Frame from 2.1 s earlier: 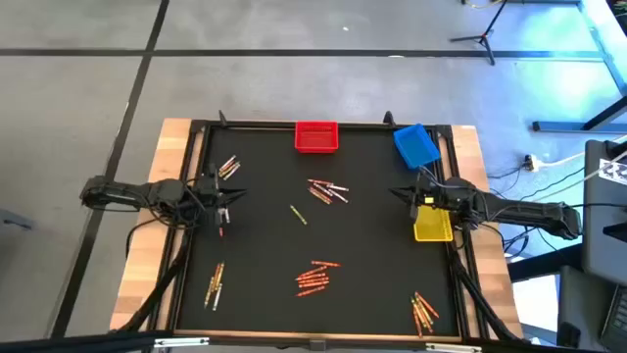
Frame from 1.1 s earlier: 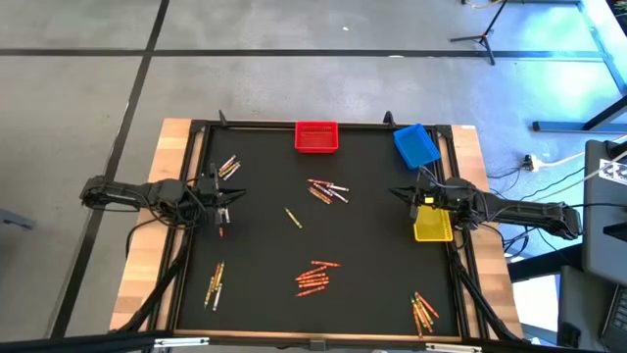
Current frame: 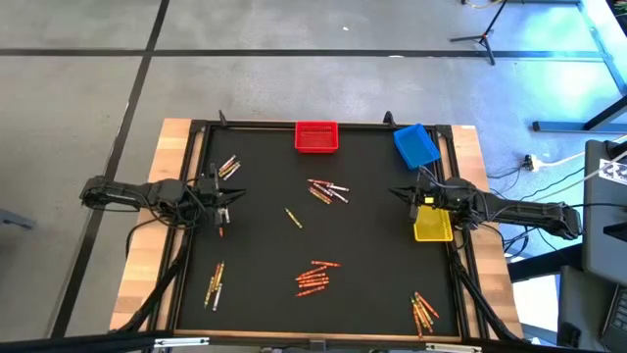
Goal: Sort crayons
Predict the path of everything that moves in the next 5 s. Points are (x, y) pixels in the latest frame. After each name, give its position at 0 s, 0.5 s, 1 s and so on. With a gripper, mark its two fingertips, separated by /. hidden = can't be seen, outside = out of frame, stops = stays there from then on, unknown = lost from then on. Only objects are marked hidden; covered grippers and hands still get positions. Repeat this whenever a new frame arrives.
white crayon: (337, 187) (337, 187) (337, 187) (337, 187) (337, 187) (337, 187) (337, 187) (338, 187) (345, 183) (361, 165) (367, 145)
left gripper: (247, 190)/(247, 191) (247, 190)/(247, 191) (246, 189)/(246, 191) (248, 187)/(248, 189) (253, 183)/(253, 185) stops
right gripper: (388, 188)/(388, 190) (388, 188)/(388, 190) (388, 186)/(388, 187) (383, 179)/(383, 181) (366, 175)/(366, 177) (344, 179)/(344, 184) (337, 182)/(336, 189) (342, 186)/(341, 190) (349, 183)/(348, 186) (366, 165)/(365, 168) (370, 144)/(369, 147)

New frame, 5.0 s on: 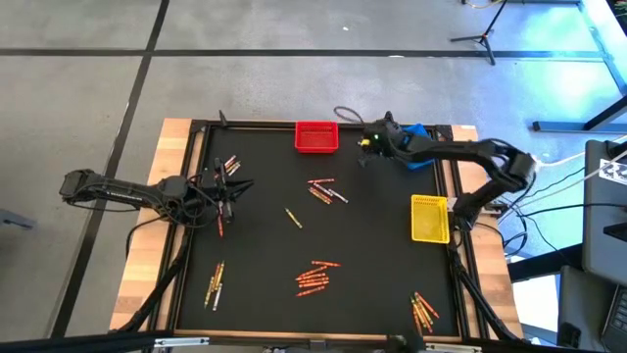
right gripper: (370, 144)/(369, 147) (379, 144)/(378, 146) (384, 143)/(383, 145) (384, 141)/(383, 144) (384, 139)/(383, 142) (392, 137)/(391, 140) (400, 138)/(399, 141) (390, 141)/(388, 145) (380, 144)/(378, 149) (363, 157)/(361, 163) (340, 176)/(339, 182)

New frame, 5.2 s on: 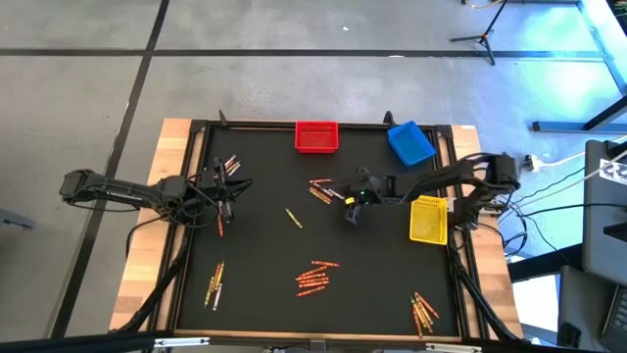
white crayon: (338, 195) (341, 193) (343, 191) (354, 183) (377, 165) (400, 147) hidden hidden hidden hidden hidden
red crayon: (320, 194) (315, 200) (310, 205) (306, 210) (303, 213) stops
yellow crayon: (318, 196) (311, 204) (303, 213) (299, 218) stops
right gripper: (331, 184)/(330, 190) (336, 186)/(335, 191) (341, 187)/(340, 191) (353, 181)/(352, 184) (378, 162)/(375, 167) (402, 144)/(398, 150) (377, 158)/(374, 167) (345, 178)/(343, 188) (332, 186)/(329, 195) (321, 194)/(319, 200) (324, 193)/(323, 195)

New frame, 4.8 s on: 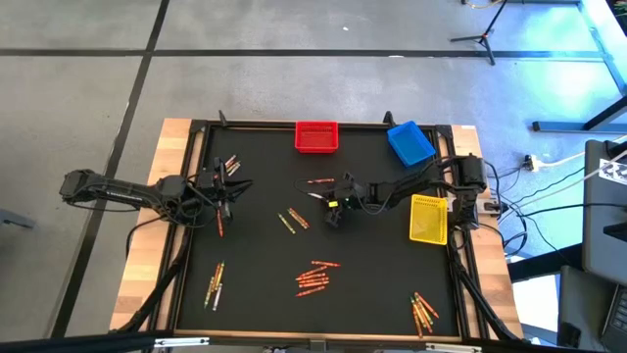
white crayon: (318, 197) (327, 188) hidden hidden (403, 141) (407, 145) (411, 148) stops
red crayon: (320, 180) (320, 180) (320, 180) (320, 180) (320, 180) (320, 180) (320, 180) (320, 180) (321, 180) (324, 180) (323, 151)
right gripper: (321, 196)/(320, 199) (328, 187)/(327, 190) (356, 161)/(355, 164) (387, 142)/(386, 145) (404, 139)/(402, 144) (386, 148)/(383, 157) (345, 170)/(344, 181) (332, 176)/(331, 185) (328, 178)/(328, 185) (330, 178)/(329, 182) (329, 152)/(328, 155)

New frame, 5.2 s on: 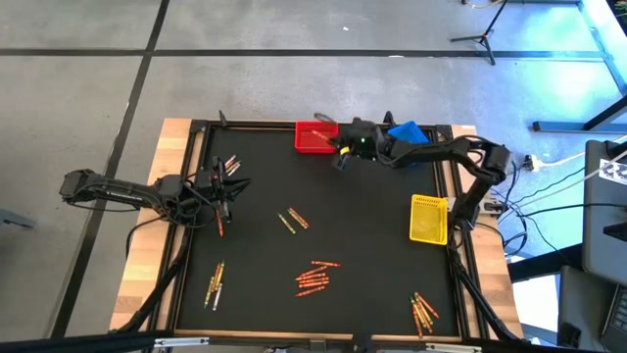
left gripper: (251, 178)/(251, 180) (255, 189)/(255, 191) (260, 199)/(260, 201) (264, 205)/(264, 208) (264, 204)/(264, 206) stops
right gripper: (328, 138)/(327, 141) (323, 160)/(322, 166) (317, 182)/(316, 191) (309, 202)/(308, 212) (300, 212)/(299, 221) (302, 215)/(300, 221) stops

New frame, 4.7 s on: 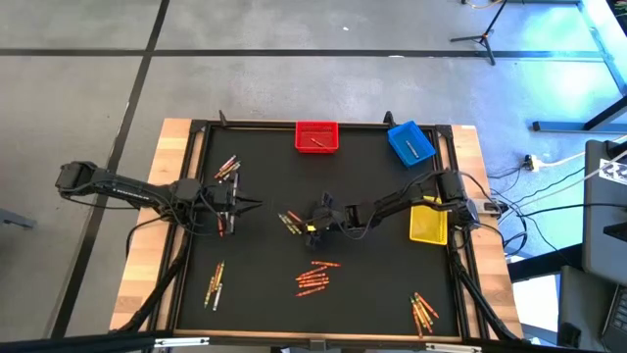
red crayon: (298, 219) (298, 218) (298, 216) (303, 199) (314, 160) (316, 137) (321, 140) stops
right gripper: (303, 219)/(299, 225) (302, 218)/(300, 221) (304, 216)/(303, 219) (309, 200)/(308, 203) (318, 161)/(317, 164) (320, 138)/(319, 141) (323, 135)/(320, 143) (326, 183)/(323, 194) (327, 219)/(326, 230) (327, 248)/(327, 258) (327, 260)/(328, 269)

